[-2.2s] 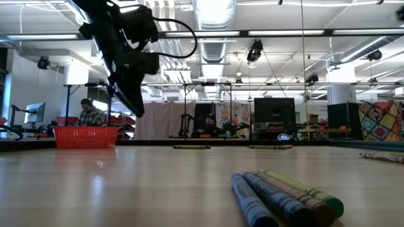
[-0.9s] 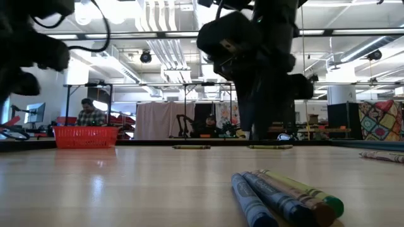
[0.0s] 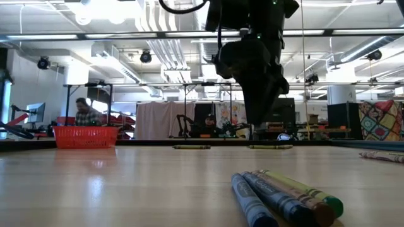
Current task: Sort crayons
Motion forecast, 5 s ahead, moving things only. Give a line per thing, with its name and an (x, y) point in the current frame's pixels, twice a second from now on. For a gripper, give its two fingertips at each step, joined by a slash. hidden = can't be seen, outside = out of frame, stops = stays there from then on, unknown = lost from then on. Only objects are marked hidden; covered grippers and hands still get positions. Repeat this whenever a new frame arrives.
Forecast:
robot's left gripper: outside outside outside outside outside outside outside outside outside (77, 36)/(74, 19) (144, 48)/(149, 40)
robot's right gripper: (252, 134)/(256, 135) (265, 147)/(269, 147) (264, 147)/(268, 147) (260, 146)/(264, 146) (260, 146)/(264, 146) (257, 145)/(261, 146) (250, 144)/(252, 145) (248, 143)/(250, 144) (252, 121)/(256, 124) (261, 103)/(264, 107) (277, 74)/(281, 74)

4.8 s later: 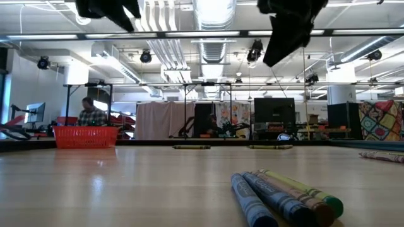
reddish-brown crayon: (286, 147) (286, 147) (286, 147) (286, 147) (287, 147) (287, 147) (293, 147) (307, 148) (319, 148) (317, 148) (305, 148)
dark crayon with pale wrapper: (279, 147) (279, 147) (279, 147) (279, 147) (280, 147) (280, 147) (285, 147) (297, 147) (307, 147) (307, 147) (294, 147)
robot's left gripper: (131, 31)/(137, 20) (173, 64)/(177, 59) (158, 92)/(162, 90) (149, 101)/(152, 100) (148, 104)/(151, 104) (148, 109)/(151, 109) (147, 111)/(150, 111) (148, 111)/(151, 111) (149, 111)/(153, 110) (150, 111)/(154, 110) (153, 110)/(157, 108)
robot's right gripper: (266, 71)/(269, 73) (281, 96)/(288, 98) (269, 140)/(277, 140) (257, 142)/(264, 143) (276, 147)/(283, 146) (284, 154)/(290, 153) (296, 164)/(299, 163) (286, 136)/(288, 137) (319, 147)/(321, 146) (326, 153)/(329, 152) (309, 152)/(323, 151)

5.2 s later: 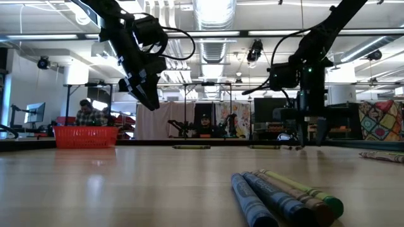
reddish-brown crayon: (300, 148) (296, 148) (292, 148) (288, 148) (288, 148) (288, 148) (288, 148) (288, 148) (287, 140) (257, 104) (234, 85)
robot's left gripper: (153, 109)/(157, 108) (173, 95)/(176, 91) (205, 9)/outside (209, 34)/(208, 25) (211, 30)/(210, 21) (198, 70)/(200, 63) (192, 82)/(194, 76) (178, 95)/(180, 89) (176, 97)/(178, 92) (178, 78)/(179, 73) (187, 78)/(187, 68)
robot's right gripper: (305, 151)/(318, 151) (241, 75)/(245, 85) outside outside outside (297, 76)/(306, 77) (293, 135)/(302, 136) (286, 152)/(295, 152) (291, 152)/(291, 152) (255, 108)/(255, 108) (229, 85)/(229, 85)

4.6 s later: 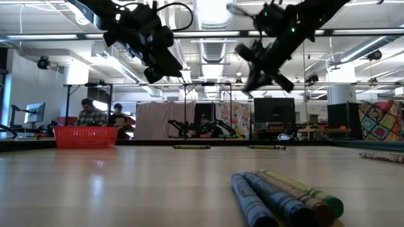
reddish-brown crayon: (247, 93) (230, 83) (227, 81) (232, 86) (236, 81) (246, 59) (265, 37) (263, 44) (255, 60) (205, 61) (39, 43)
robot's left gripper: (181, 75)/(181, 69) (187, 81)/(187, 69) (194, 70)/(194, 56) (188, 86)/(188, 72) (201, 66)/(201, 54) (238, 57)/(240, 42) (272, 35)/(273, 23) (278, 32)/(279, 31) (255, 65)/(255, 65) (200, 73)/(200, 73) outside
robot's right gripper: (244, 96)/(244, 96) (229, 85)/(229, 86) (224, 82)/(225, 82) (227, 85)/(227, 85) (232, 86)/(232, 86) (241, 56)/(241, 56) (262, 38)/(262, 38) (263, 33)/(263, 34) (263, 36)/(265, 42) (268, 44)/(272, 51) (268, 62)/(273, 68)

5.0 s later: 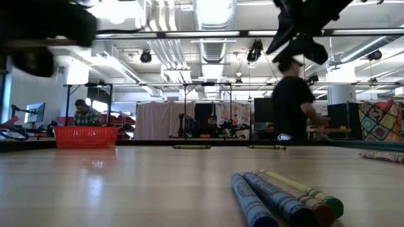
blue crayon: (251, 200) (251, 200) (251, 200) (251, 200) (251, 200) (251, 200) (251, 200) (251, 200) (251, 200) (255, 201) (264, 200)
brown crayon: (292, 194) (292, 194) (292, 194) (292, 194) (292, 194) (292, 194) (292, 194) (292, 194) (292, 194) (297, 195) (316, 190)
green crayon: (302, 190) (302, 190) (302, 190) (302, 190) (302, 190) (302, 190) (302, 190) (302, 190) (302, 190) (305, 190) (355, 186)
robot's left gripper: outside outside outside outside (114, 100)/(112, 83) (121, 134)/(127, 114) (104, 122)/(99, 93) (102, 147)/(94, 125) (79, 156)/(65, 135) (79, 160)/(66, 140) (89, 162)/(76, 144)
robot's right gripper: (268, 62)/(273, 68) (254, 90)/(259, 96) (252, 93)/(258, 99) (255, 118)/(263, 121) (263, 160)/(270, 162) (254, 161)/(259, 162) (237, 135)/(247, 140) (220, 143)/(238, 149) (211, 183)/(238, 186) (239, 213)/(271, 214) (248, 226)/(274, 225)

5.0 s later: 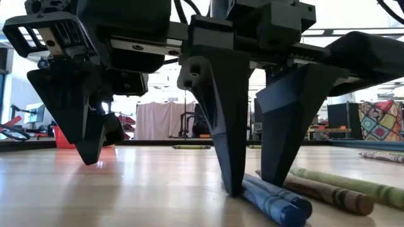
blue crayon: (264, 200) (270, 199) (263, 195) (244, 188) (232, 182) (234, 180) (236, 180) (238, 179) stops
dark blue crayon: (273, 192) (278, 192) (271, 189) (251, 183) (247, 177) (252, 175) (253, 175) (254, 175) (258, 175) (264, 175) (256, 170)
brown crayon: (316, 190) (319, 190) (319, 190) (319, 190) (319, 190) (319, 190) (319, 190) (319, 190) (324, 189) (333, 188) (359, 184)
green crayon: (355, 186) (383, 177) (395, 173) (402, 169) (403, 167) stops
robot's left gripper: (89, 162)/(76, 144) (93, 163)/(81, 146) (109, 149)/(99, 132) (140, 102)/(135, 84) (143, 87)/(138, 68) (142, 91)/(137, 72) (133, 100)/(125, 84) (138, 96)/(133, 82) (137, 93)/(133, 80) (119, 110)/(114, 100) (106, 124)/(102, 114)
robot's right gripper: (248, 226)/(274, 225) (248, 225)/(272, 223) (246, 225)/(267, 223) (232, 205)/(237, 205) (236, 181)/(240, 181) (240, 181)/(245, 180) (245, 180)/(249, 180) (239, 151)/(245, 151) (222, 169)/(252, 166) (249, 192)/(260, 190) (240, 178)/(240, 178)

